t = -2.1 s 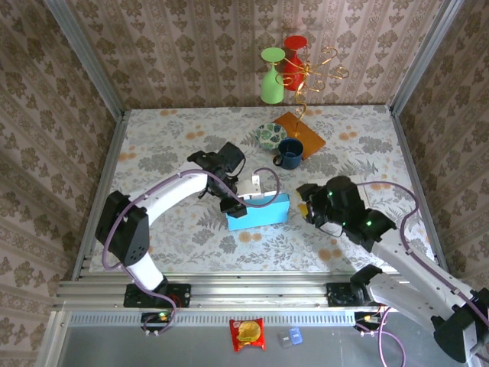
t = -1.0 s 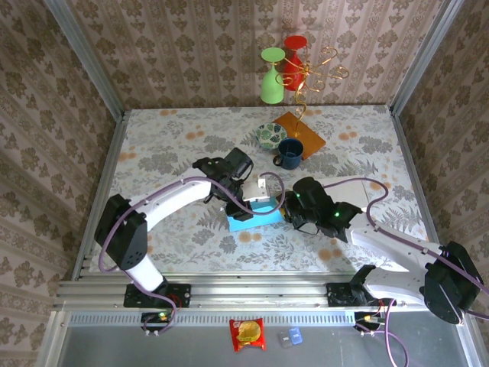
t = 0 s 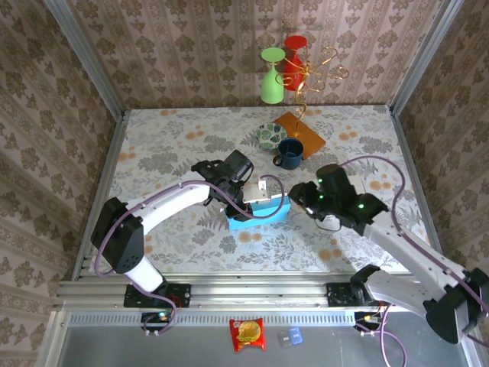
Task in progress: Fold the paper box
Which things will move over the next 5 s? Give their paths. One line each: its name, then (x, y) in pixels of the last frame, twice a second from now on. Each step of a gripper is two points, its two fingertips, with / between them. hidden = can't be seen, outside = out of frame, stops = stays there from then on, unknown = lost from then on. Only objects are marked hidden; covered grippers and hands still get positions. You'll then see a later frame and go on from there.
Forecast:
robot's left gripper: (249, 206)/(250, 216) (248, 206)/(250, 216) (248, 205)/(249, 215) (247, 205)/(249, 215) (247, 206)/(249, 215) (247, 206)/(249, 215) (248, 206)/(249, 214) (247, 207)/(248, 214) (247, 206)/(249, 214) (245, 198)/(249, 211) (231, 186)/(237, 193)
robot's right gripper: (290, 195)/(298, 202) (298, 192)/(307, 190) (290, 194)/(298, 191) (290, 195)/(295, 193) (290, 195)/(295, 193) (291, 195)/(293, 194) (293, 194)/(293, 194) (292, 197)/(293, 197) stops

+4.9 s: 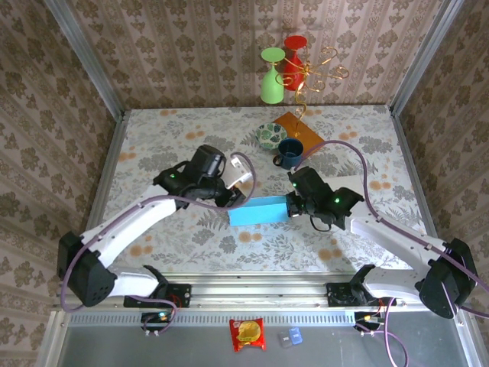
robot's left gripper: (237, 188)/(244, 197) (219, 195)/(227, 200) (222, 198)/(228, 203) (223, 201)/(226, 203) (221, 200)/(224, 203) (221, 197)/(225, 201) (223, 199)/(224, 201) (225, 200)/(225, 200) (227, 199)/(227, 199) stops

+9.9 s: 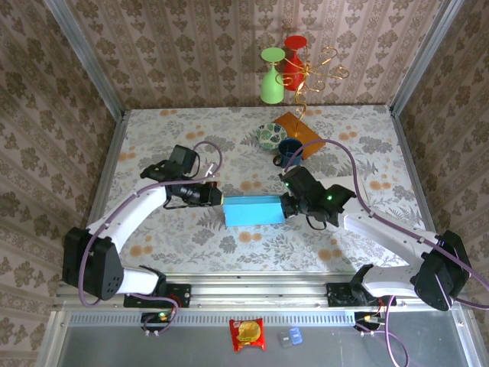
robot's right gripper: (287, 199)/(288, 199) (286, 201)/(290, 200) (295, 193)/(305, 207) (289, 189)/(290, 203) (287, 193)/(289, 208) (285, 195)/(287, 211) (285, 199)/(286, 206) (284, 200)/(285, 205) (284, 200)/(285, 205) (284, 200)/(285, 206) (286, 204)/(286, 208)

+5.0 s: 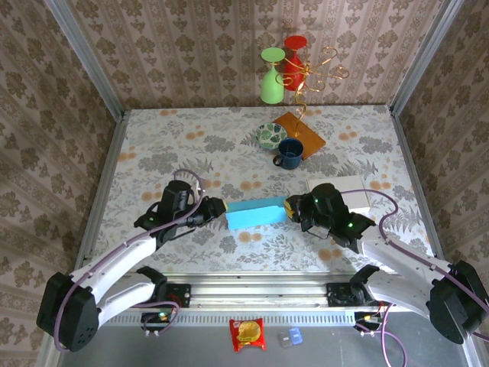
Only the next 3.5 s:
blue paper box: (258, 213) (260, 214) (264, 219) (264, 222) stops
robot's left gripper: (224, 210)/(227, 208) (226, 210)/(229, 210) (231, 240)/(235, 241) (225, 224)/(234, 224) (179, 166)/(197, 155) (150, 188)/(178, 183) (150, 187)/(177, 187) (145, 175)/(171, 175)
robot's right gripper: (286, 204)/(286, 208) (286, 203)/(288, 208) (299, 234)/(301, 238) (309, 224)/(314, 234) (337, 154)/(361, 171) (335, 191)/(363, 196) (331, 175)/(358, 177) (329, 169)/(355, 171)

